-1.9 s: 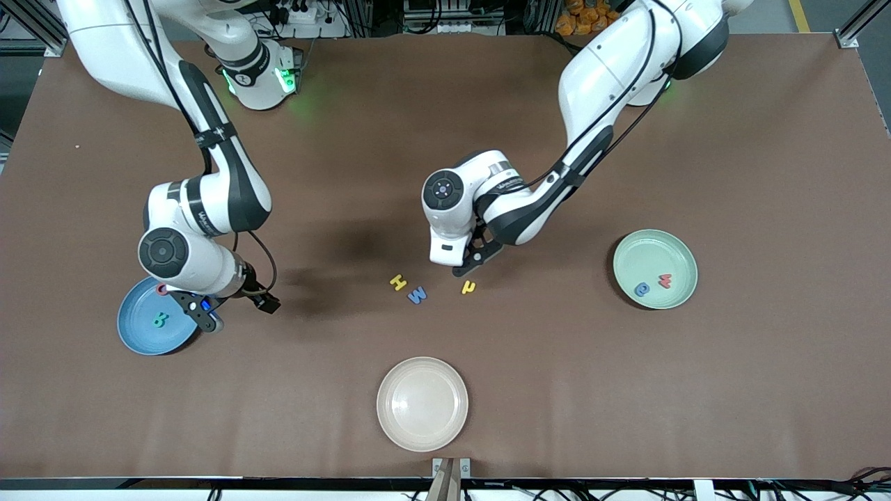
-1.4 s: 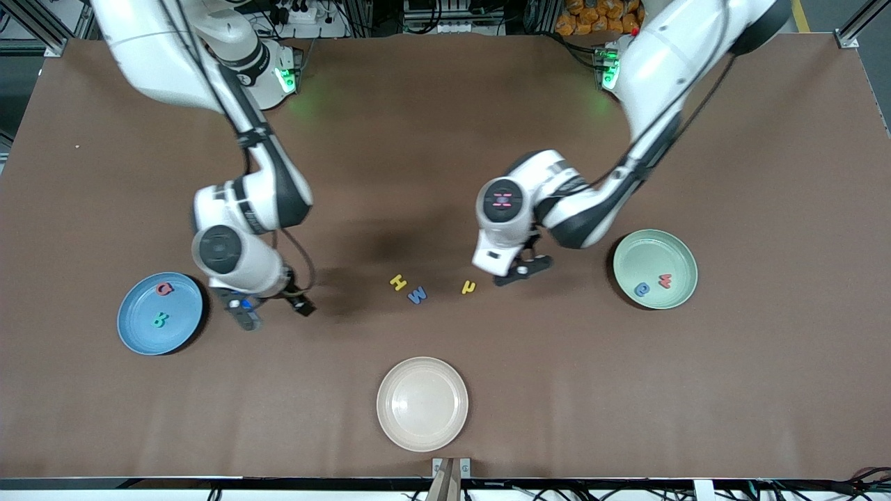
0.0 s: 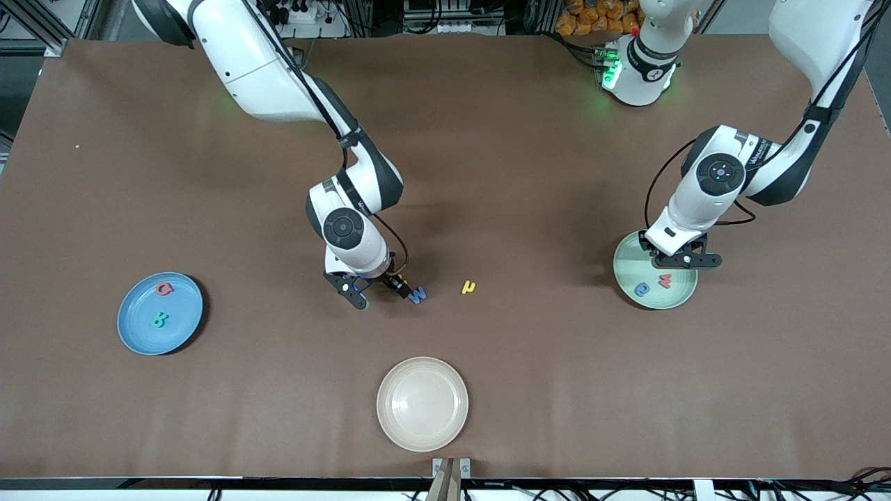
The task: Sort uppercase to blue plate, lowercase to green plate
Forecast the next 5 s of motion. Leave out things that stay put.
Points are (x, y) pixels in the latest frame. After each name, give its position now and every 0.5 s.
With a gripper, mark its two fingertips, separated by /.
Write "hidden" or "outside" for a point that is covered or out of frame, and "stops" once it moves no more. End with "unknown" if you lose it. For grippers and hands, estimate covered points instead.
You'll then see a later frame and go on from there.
yellow uppercase H: hidden hidden hidden (395, 283) (381, 289) hidden hidden hidden (164, 289) (171, 303) (177, 315)
robot's left gripper: (653, 254)/(670, 254) (651, 254)/(669, 254) (650, 256)/(671, 256) (633, 261)/(654, 260) (603, 265)/(623, 263) (567, 266)/(586, 263) (511, 256)/(533, 258) (489, 261)/(511, 268) (472, 258)/(493, 267) (472, 263)/(492, 271) (465, 272)/(485, 279)
robot's right gripper: (377, 267)/(402, 290) (378, 267)/(402, 290) (381, 266)/(406, 289) (393, 273)/(405, 283) (391, 277)/(400, 285) (331, 281)/(342, 289) (252, 280)/(265, 285) (183, 278)/(197, 281) (147, 280)/(165, 283) (132, 273)/(171, 282) (161, 271)/(198, 285)

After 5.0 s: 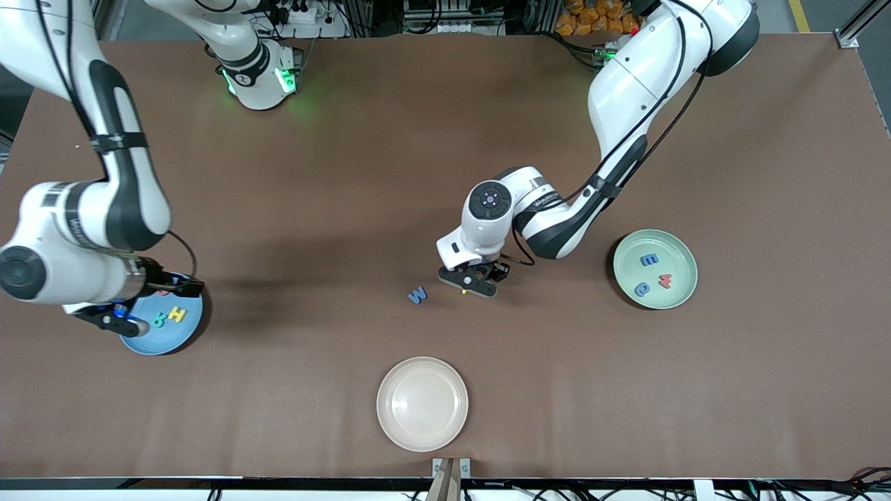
yellow lowercase h: (468, 287) hidden hidden hidden hidden hidden hidden hidden (490, 294) (556, 302) hidden
robot's left gripper: (465, 273)/(485, 280) (465, 278)/(485, 285) (463, 282)/(482, 289) (459, 282)/(478, 289) (462, 284)/(480, 291) (463, 285)/(478, 290) (464, 286)/(475, 290) (465, 286)/(474, 290) (477, 290)/(487, 293) (540, 300)/(550, 303) (619, 274)/(631, 276)
robot's right gripper: (164, 271)/(201, 286) (180, 270)/(216, 286) (181, 270)/(216, 287) (182, 269)/(217, 287) (183, 269)/(218, 288) (184, 270)/(218, 288) (184, 270)/(219, 288) (187, 270)/(222, 288) (214, 272)/(247, 293) (261, 276)/(290, 301) (330, 274)/(355, 301)

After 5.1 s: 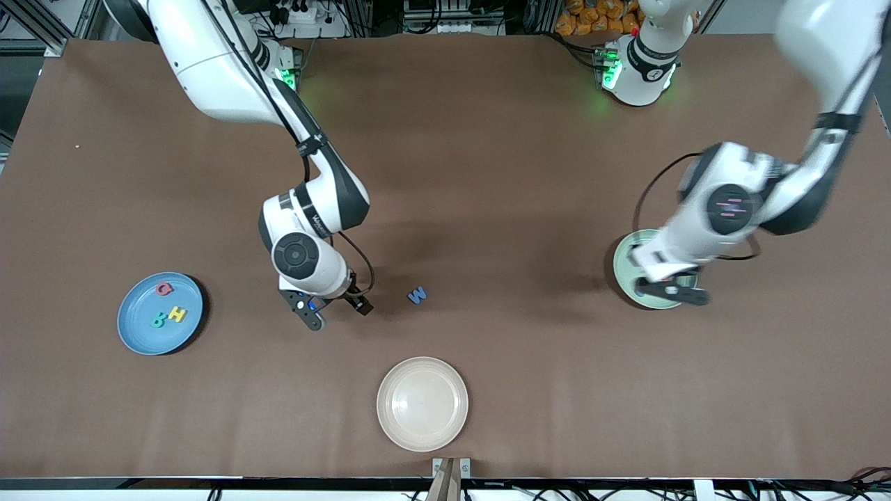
blue uppercase W: (416, 295) (416, 295) hidden hidden hidden hidden hidden hidden hidden hidden (161, 320)
yellow lowercase h: hidden (692, 272) (678, 275) (667, 278) (658, 279) (649, 279) stops
robot's left gripper: (643, 270)/(655, 273) (689, 267)/(700, 270) (672, 272)/(683, 275) (667, 272)/(681, 276) (670, 279)/(696, 285) (698, 277)/(732, 284) (702, 276)/(740, 284) (694, 266)/(746, 276) (699, 259)/(753, 264) (732, 235)/(787, 234) (756, 207)/(816, 203)
robot's right gripper: (340, 276)/(364, 303) (366, 282)/(390, 309) (395, 283)/(420, 308) (403, 283)/(428, 307) (405, 281)/(430, 304) (413, 289)/(426, 301) (402, 293)/(412, 301) (343, 306)/(356, 313) (275, 309)/(289, 313) (185, 315)/(201, 316) (139, 312)/(161, 312)

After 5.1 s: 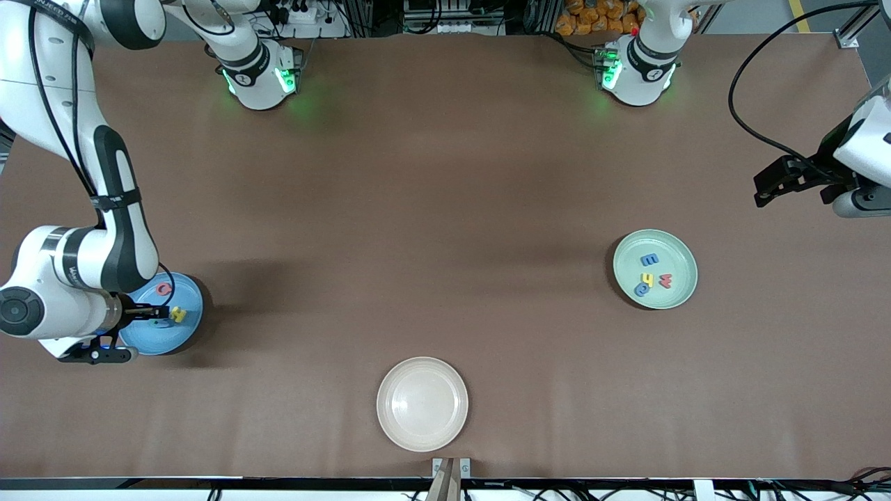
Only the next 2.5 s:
robot's left gripper: (759, 204)/(820, 200) (772, 192)/(834, 187) (771, 183)/(833, 177) (779, 179)/(841, 174) (783, 175)/(846, 170) (787, 174)/(850, 168)
robot's right gripper: (134, 311)/(164, 312) (126, 297)/(167, 298) (143, 263)/(183, 263) (138, 255)/(182, 253) (109, 232)/(159, 229) (67, 207)/(124, 203)

